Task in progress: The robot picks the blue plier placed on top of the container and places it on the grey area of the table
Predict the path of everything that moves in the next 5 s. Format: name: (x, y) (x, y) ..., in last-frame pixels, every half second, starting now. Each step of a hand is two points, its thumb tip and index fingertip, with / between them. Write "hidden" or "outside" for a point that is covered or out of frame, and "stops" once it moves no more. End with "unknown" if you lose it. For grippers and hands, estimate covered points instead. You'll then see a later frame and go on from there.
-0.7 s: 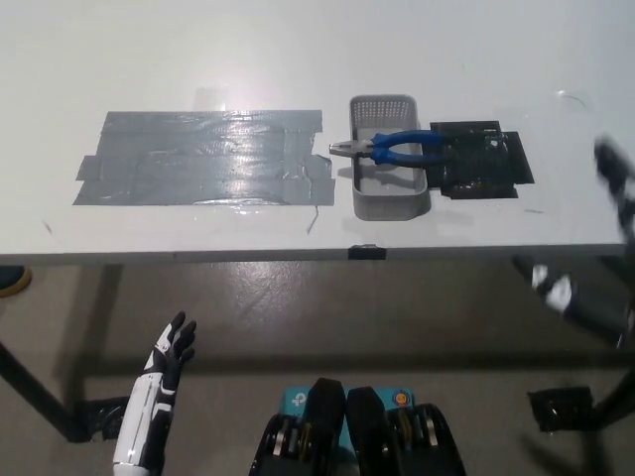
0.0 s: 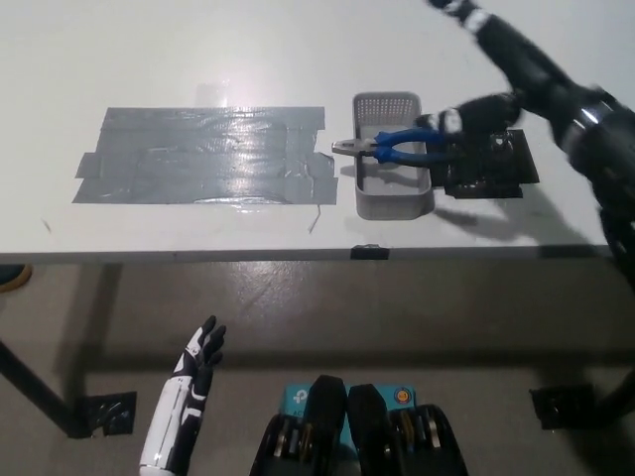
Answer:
blue-handled pliers: (395, 148) (395, 148) (395, 148) (393, 148) (392, 148) (393, 147) (397, 144) (407, 70) (333, 65) (264, 129) (270, 175)
left robot hand: (206, 364)/(212, 317) (220, 372)/(223, 320) (224, 376)/(224, 323) (227, 379)/(228, 323) (230, 381)/(232, 323) (228, 380)/(232, 321) (226, 378)/(232, 320) (227, 377)/(234, 319) (231, 378)/(238, 320) (237, 381)/(244, 321) (242, 393)/(248, 332)
right robot hand: (417, 121)/(427, 0) (393, 147)/(372, 50) (391, 170)/(371, 85) (390, 182)/(373, 105) (389, 189)/(374, 117) (389, 180)/(381, 117) (383, 167)/(388, 123) (393, 91)/(391, 48) (319, 88)/(314, 44) (250, 150)/(246, 107) (248, 183)/(239, 122)

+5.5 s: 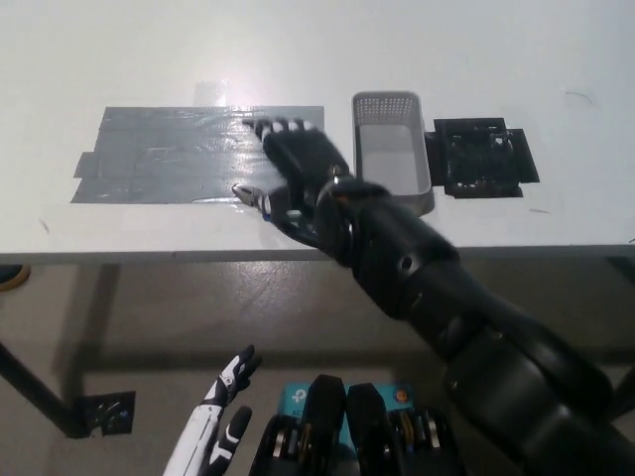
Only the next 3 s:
left robot hand: (246, 407)/(251, 346) (242, 401)/(247, 339) (234, 375)/(238, 314) (228, 326)/(232, 267) (200, 312)/(204, 256) (177, 334)/(184, 279) (176, 335)/(183, 282)
right robot hand: (261, 205)/(244, 122) outside outside (512, 162)/(585, 44) (481, 346)/(566, 232) (437, 376)/(502, 282) (437, 378)/(498, 285)

